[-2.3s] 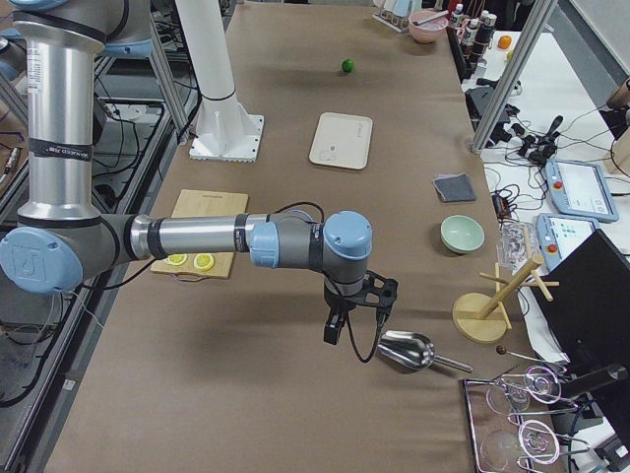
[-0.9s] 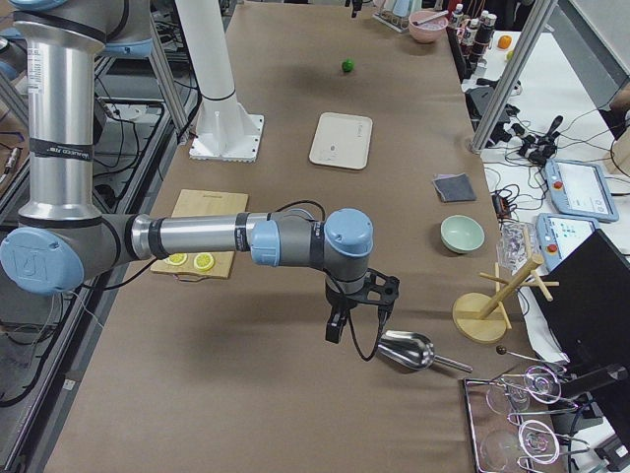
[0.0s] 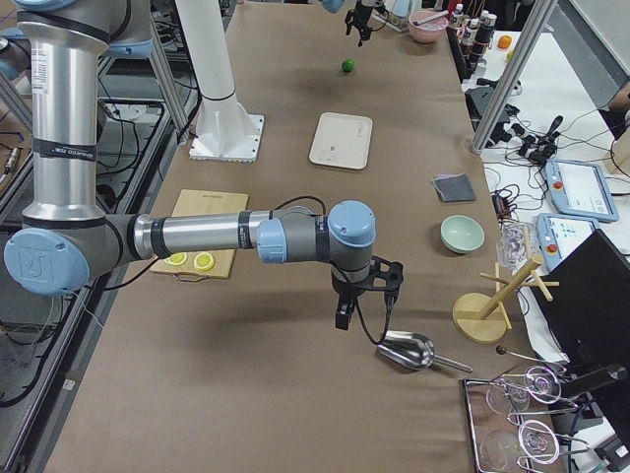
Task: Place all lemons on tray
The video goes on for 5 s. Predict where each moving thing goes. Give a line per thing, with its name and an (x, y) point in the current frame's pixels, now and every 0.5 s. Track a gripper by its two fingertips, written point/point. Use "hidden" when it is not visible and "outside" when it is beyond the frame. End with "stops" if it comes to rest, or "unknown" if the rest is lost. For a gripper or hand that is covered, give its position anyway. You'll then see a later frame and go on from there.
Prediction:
yellow lemon: hidden hidden (342, 248) (342, 248) (342, 248) (342, 247) (342, 246) (349, 230) (359, 193) (355, 155) (351, 148)
green lime: (348, 66) (348, 66) (348, 66) (346, 65) (345, 64) (343, 61) (342, 59) (343, 52) (350, 45) (360, 50) (364, 58)
left gripper: (341, 329)/(345, 316) (348, 295)/(350, 282) (355, 261)/(356, 248) (353, 258)/(354, 245) (351, 256)/(352, 242) (348, 256)/(350, 242) (346, 255)/(348, 242) (352, 240)/(353, 226) (362, 201)/(363, 188) (358, 163)/(359, 152) (353, 156)/(355, 144)
right gripper: (348, 34)/(360, 46) (348, 40)/(362, 51) (348, 46)/(363, 55) (343, 56)/(356, 62) (339, 61)/(351, 66) (338, 59)/(347, 64) (338, 56)/(344, 61) (341, 49)/(345, 56) (350, 42)/(352, 49) (360, 47)/(362, 53) (364, 55)/(366, 62)

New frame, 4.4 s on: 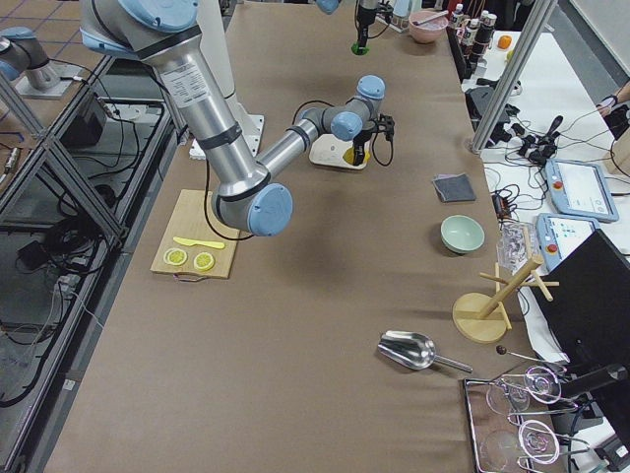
yellow lemon: (355, 156) (351, 149) (348, 144) hidden hidden hidden (348, 149) stops
green lime: (359, 48) (363, 57) (366, 63) hidden hidden hidden (354, 121) stops
left gripper: (358, 165)/(359, 153) (354, 157)/(355, 145) (351, 156)/(353, 145) (354, 172)/(356, 161) (357, 188)/(359, 177) (358, 214)/(360, 203) (357, 254)/(359, 241) (352, 296)/(355, 282) (346, 322)/(349, 308) (340, 334)/(344, 321) (334, 347)/(338, 333)
right gripper: (359, 45)/(361, 52) (363, 54)/(365, 61) (365, 65)/(367, 72) (362, 83)/(363, 91) (358, 101)/(360, 110) (356, 110)/(357, 119) (356, 107)/(356, 115) (363, 78)/(363, 85) outside outside outside

